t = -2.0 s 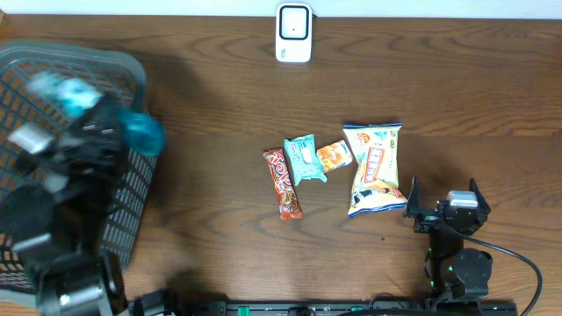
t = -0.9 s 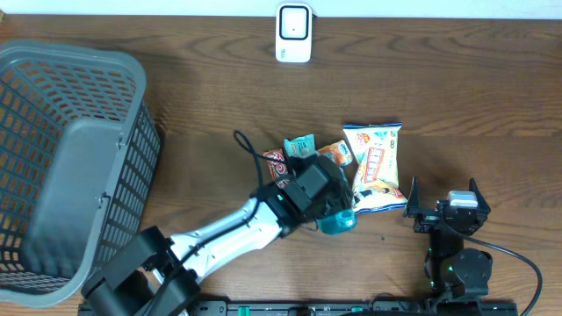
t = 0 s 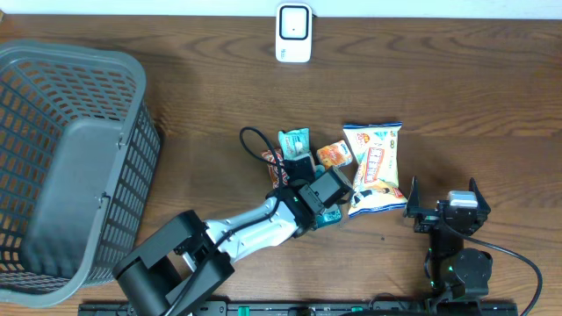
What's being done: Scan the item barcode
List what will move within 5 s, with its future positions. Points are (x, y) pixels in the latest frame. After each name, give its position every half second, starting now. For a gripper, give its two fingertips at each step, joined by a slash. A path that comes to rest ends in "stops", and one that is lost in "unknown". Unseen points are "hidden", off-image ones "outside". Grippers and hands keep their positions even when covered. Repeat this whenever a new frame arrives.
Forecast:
robot's left gripper: (306, 198)/(331, 190) (300, 196)/(330, 186) (299, 197)/(335, 184) (296, 199)/(334, 191) (229, 159)/(274, 145) (97, 154)/(129, 114) outside/(13, 103) outside outside outside outside/(8, 266)

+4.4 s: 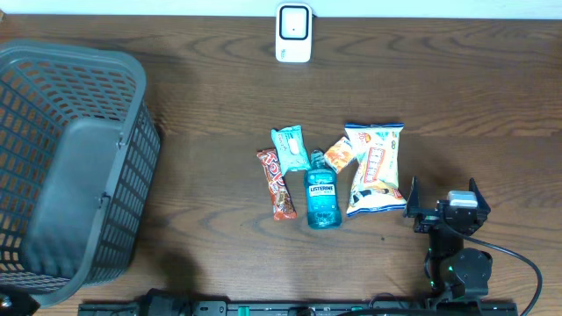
robot's left gripper: outside outside outside outside/(7, 268) (15, 256)/(46, 223) (71, 209)/(130, 199) (94, 201)/(151, 195) (102, 202)/(158, 197) (119, 204)/(173, 203) (159, 193)/(208, 206) (163, 199)/(205, 201)
robot's right gripper: (417, 177)/(468, 180) (417, 177)/(468, 180) (405, 177)/(449, 179) (377, 190)/(399, 185) (373, 184)/(406, 184) (325, 184)/(366, 180) (306, 200)/(343, 194) (309, 196)/(339, 193) (313, 196)/(335, 194) (310, 198)/(337, 195) (305, 201)/(336, 196)

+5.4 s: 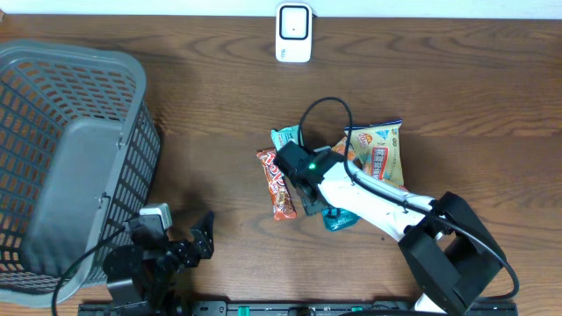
blue Listerine mouthwash bottle: (330, 193) (335, 192) (321, 193) (307, 194) (302, 198) (306, 201) stops
pale yellow chip bag: (379, 167) (389, 164) (393, 164) (397, 164) stops
small orange packet: (346, 152) (352, 152) (356, 151) (359, 149) stops
light blue wipes packet: (291, 150) (291, 150) (286, 152) (281, 154) stops
red candy bar: (277, 183) (277, 183) (263, 182) (250, 181) (242, 181) stops
robot's left gripper: (169, 215)/(209, 214) (173, 227)/(212, 225) stops
robot's right gripper: (318, 198)/(349, 190) (333, 196)/(353, 189) (345, 191)/(354, 188) (299, 202)/(308, 197) (301, 208)/(311, 202) (299, 209)/(314, 200) (301, 204)/(319, 193) (305, 201)/(346, 174) (302, 206)/(336, 183) (294, 224)/(323, 207) (312, 229)/(328, 224)

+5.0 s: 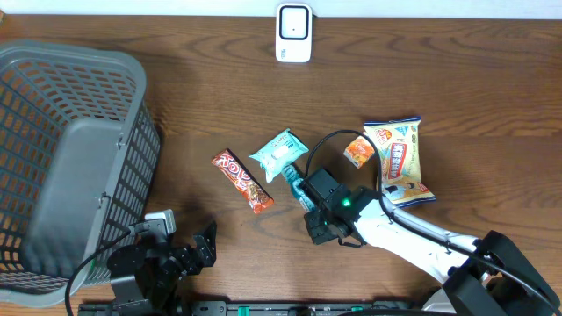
blue Listerine mouthwash bottle: (306, 201) (306, 201) (298, 203) (264, 212) (257, 186) (269, 126) (279, 69) (277, 19) (286, 13) (357, 25) hidden
robot's right gripper: (312, 229)/(328, 224) (317, 223)/(326, 221) (307, 228)/(316, 222) (277, 235)/(282, 225) (273, 220)/(277, 209) (284, 140)/(294, 131) (303, 93)/(314, 86) (302, 33)/(310, 25) (316, 21)/(321, 13) (371, 30)/(377, 22) (493, 93)/(505, 88)

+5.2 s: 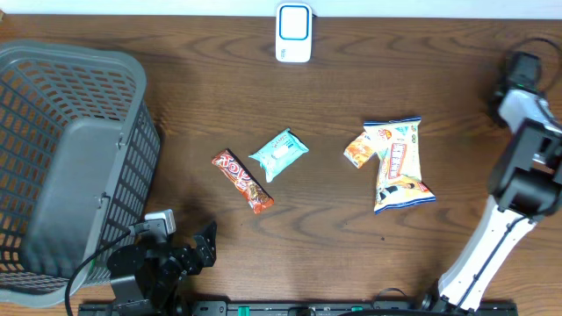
pale yellow chip bag: (400, 164) (400, 164) (400, 164) (400, 164) (393, 165) (376, 168) (360, 170) (342, 180) (339, 182) (340, 181) (322, 184)
small orange packet: (361, 149) (361, 149) (361, 149) (361, 149) (355, 152) (339, 158) (323, 165) (306, 174) (302, 176) (303, 176) (292, 183)
robot's right gripper: (533, 120)/(546, 118) outside (560, 152)/outside (460, 27)/(494, 43) (344, 139)/(382, 137) (372, 162)/(402, 159) (385, 166)/(385, 166) (312, 184)/(312, 184) (318, 189)/(348, 171) (343, 182)/(344, 181) (308, 192)/(309, 192)

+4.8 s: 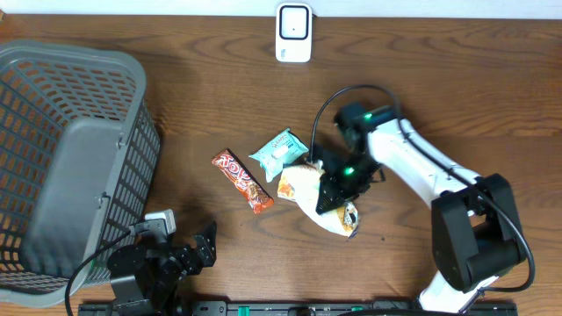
pale yellow chip bag: (321, 198) (322, 163) (322, 152) (322, 141) (330, 101) (337, 37) (325, 22) (404, 36) (520, 90) (543, 116) (557, 132)
robot's right gripper: (319, 210)/(320, 210) (311, 174)/(311, 175) (306, 180)/(305, 179) (309, 177)/(309, 176) (336, 100)/(337, 99) (339, 51)/(340, 50) (328, 31)/(329, 30) (378, 29)/(380, 28) (526, 98)/(528, 98) (539, 112)/outside (446, 7)/(482, 31)

